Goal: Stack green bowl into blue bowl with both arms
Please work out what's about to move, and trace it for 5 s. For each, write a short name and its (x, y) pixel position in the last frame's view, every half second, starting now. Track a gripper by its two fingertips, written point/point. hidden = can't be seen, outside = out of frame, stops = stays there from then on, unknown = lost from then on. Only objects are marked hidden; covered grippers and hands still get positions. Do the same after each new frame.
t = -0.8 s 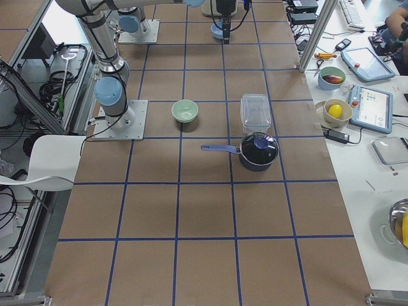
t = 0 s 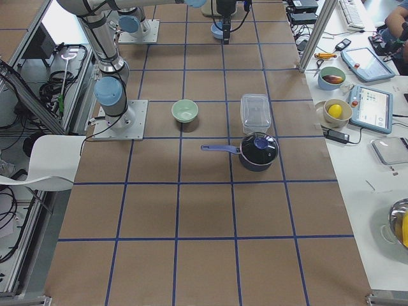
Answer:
green bowl: (185, 111) (185, 111) (185, 111) (185, 111) (185, 111) (185, 111) (185, 111) (188, 109) (192, 107) (196, 105) (211, 86)
blue bowl: (221, 31) (221, 31) (221, 31) hidden hidden hidden (211, 60) hidden hidden hidden hidden
left gripper: (226, 45)/(226, 42) (226, 48)/(226, 46) (226, 52)/(226, 49) (223, 65)/(224, 62) (216, 85)/(219, 83) (209, 106)/(213, 103) (197, 118)/(198, 114) (194, 120)/(194, 116) (197, 118)/(197, 114) (200, 115)/(200, 112) (213, 96)/(214, 93)
right gripper: outside outside (218, 29)/(219, 26) (218, 31)/(219, 28) (216, 35)/(218, 33) (215, 40)/(217, 37) (211, 53)/(213, 50) outside outside outside outside

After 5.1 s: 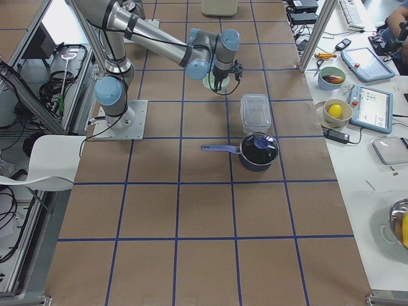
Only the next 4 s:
green bowl: (215, 81) (215, 67) (214, 54) (212, 56) (210, 61) stops
left gripper: (217, 91)/(217, 88) (215, 76)/(216, 74) (214, 62)/(215, 60) (212, 63)/(214, 60) (212, 66)/(214, 63) (224, 59)/(225, 56) (233, 53)/(234, 50) (229, 52)/(229, 48) (228, 51)/(229, 48)

